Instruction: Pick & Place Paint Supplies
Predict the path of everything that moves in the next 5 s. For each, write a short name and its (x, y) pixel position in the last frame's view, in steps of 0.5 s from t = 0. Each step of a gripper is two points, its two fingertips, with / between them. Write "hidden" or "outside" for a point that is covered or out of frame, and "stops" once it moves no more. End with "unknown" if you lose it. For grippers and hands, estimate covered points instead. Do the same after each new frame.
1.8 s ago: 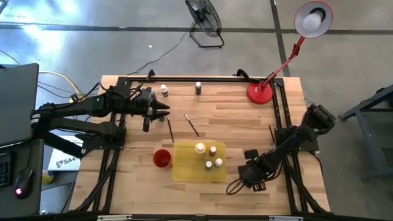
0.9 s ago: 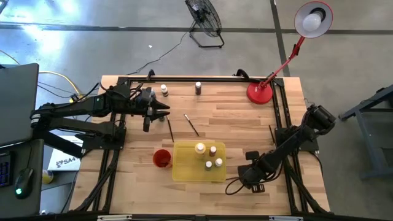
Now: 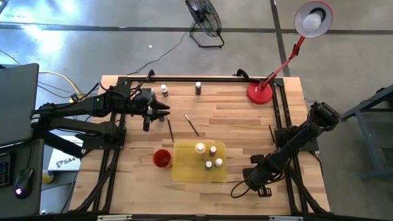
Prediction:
thin dark paintbrush: (241, 181) (248, 170) (244, 157) (223, 138) (214, 133) (208, 132) (203, 131) stops
robot's left gripper: (170, 108)/(170, 113) (170, 108)/(170, 112) (179, 118)/(179, 121) (192, 114)/(192, 114) (200, 119)/(201, 116) (198, 126)/(200, 123) (196, 136)/(199, 133) (196, 141)/(199, 138) (200, 138)/(201, 138) stops
robot's right gripper: (257, 182)/(257, 182) (261, 179)/(261, 179) (246, 145)/(246, 145) (233, 136)/(233, 136) (228, 127)/(228, 127) (220, 127)/(220, 127) (216, 129)/(216, 129) (216, 127)/(216, 127) (216, 129)/(216, 129) (216, 129)/(216, 129) (220, 125)/(220, 124)

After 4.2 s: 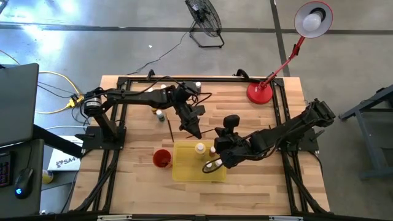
thin dark paintbrush: (203, 132) (203, 132) (203, 131) (207, 122) (213, 111) (212, 108) (215, 108) (218, 107) (221, 109) (222, 114) (224, 115)
robot's left gripper: (201, 138)/(201, 138) (201, 138)/(201, 138) (200, 138)/(200, 138) (207, 131)/(207, 131) (219, 112)/(219, 112) (215, 117)/(215, 117) (218, 116)/(218, 116) (222, 116)/(222, 116) (224, 116)/(224, 117) (225, 121)/(225, 121) (228, 122)/(228, 122)
robot's right gripper: (216, 129)/(216, 129) (217, 126)/(217, 126) (225, 120)/(226, 118) (237, 125)/(238, 124) (235, 117)/(235, 117) (227, 117)/(227, 117) (232, 110)/(232, 110) (227, 112)/(228, 109) (224, 115)/(225, 109) (223, 114)/(224, 108) (222, 117)/(223, 111)

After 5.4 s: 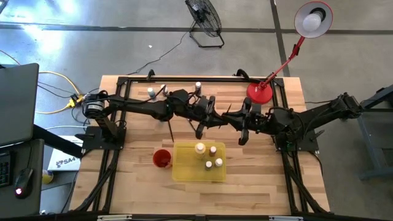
thin dark paintbrush: (225, 116) (225, 116) (225, 117) (225, 123) (224, 123) (224, 123) (224, 123) (224, 123) (220, 119) (199, 113) (168, 114)
robot's left gripper: (228, 123)/(228, 123) (228, 123)/(228, 123) (226, 118)/(223, 125) (222, 108)/(219, 117) (224, 111)/(221, 120) (228, 108)/(226, 117) (232, 113)/(231, 118) (231, 116)/(231, 116) (230, 115)/(230, 115) (209, 106)/(209, 106) (172, 109)/(172, 109)
robot's right gripper: (222, 115)/(222, 115) (222, 116)/(222, 116) (222, 117)/(222, 116) (222, 121)/(222, 121) (221, 122)/(221, 122) (220, 123)/(220, 122) (220, 122)/(220, 122) (220, 122)/(220, 122) (220, 126)/(220, 122) (237, 134)/(233, 127) (240, 131)/(237, 124)

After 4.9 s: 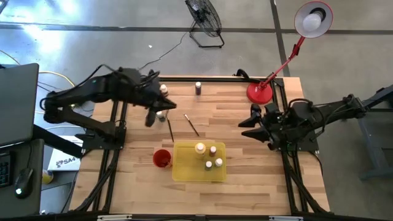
thin dark paintbrush: (168, 110) (167, 131) (166, 152) (168, 155) (167, 157) (167, 161) stops
robot's left gripper: (177, 106)/(177, 106) (173, 136)/(173, 136) (171, 149)/(171, 149) (175, 152)/(174, 152) (177, 151)/(176, 153) (178, 144)/(176, 152) (170, 130)/(168, 138) (164, 119)/(163, 127) (167, 121)/(165, 131) (163, 105)/(166, 109) (164, 113)/(164, 113)
robot's right gripper: (242, 132)/(238, 125) (239, 125)/(237, 118) (238, 122)/(237, 115) (239, 122)/(237, 115) (238, 123)/(237, 116) (238, 124)/(237, 118) (232, 129)/(233, 124) (228, 121)/(227, 115) (228, 124)/(226, 118) (227, 108)/(229, 101) (227, 101)/(230, 95)

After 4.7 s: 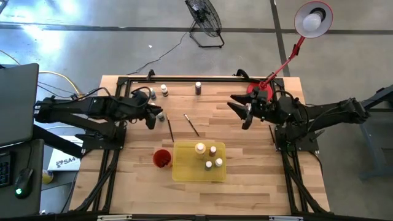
robot's left gripper: (162, 108)/(163, 109) (168, 113)/(168, 113) (164, 119)/(165, 123) (155, 110)/(156, 115) (158, 109)/(158, 115) (160, 108)/(160, 114) (159, 111)/(160, 116) (159, 111)/(160, 116) (159, 106)/(159, 112) stops
robot's right gripper: (228, 103)/(230, 96) (226, 105)/(228, 99) (226, 110)/(227, 103) stops

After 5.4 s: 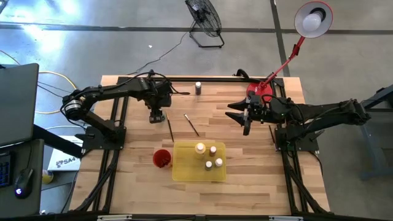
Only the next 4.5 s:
green paint bottle with white cap: (160, 115) (160, 115) (160, 115) (160, 115) (160, 115) hidden hidden (172, 106) (180, 121) (184, 142)
robot's left gripper: (160, 107)/(160, 114) (159, 108)/(160, 115) (160, 108)/(161, 115) (161, 108)/(161, 115) (161, 110)/(161, 114) (160, 110)/(161, 114) (160, 108)/(161, 112) (169, 94)/(171, 99) (176, 116)/(177, 121) (180, 138)/(181, 143)
robot's right gripper: (225, 113)/(227, 106) (225, 113)/(227, 106) (225, 113)/(227, 106) (225, 113)/(227, 106) (225, 113)/(227, 106) (225, 113)/(227, 106) (225, 114)/(226, 107) (226, 115)/(227, 108) (233, 111)/(234, 104) (236, 111)/(237, 104)

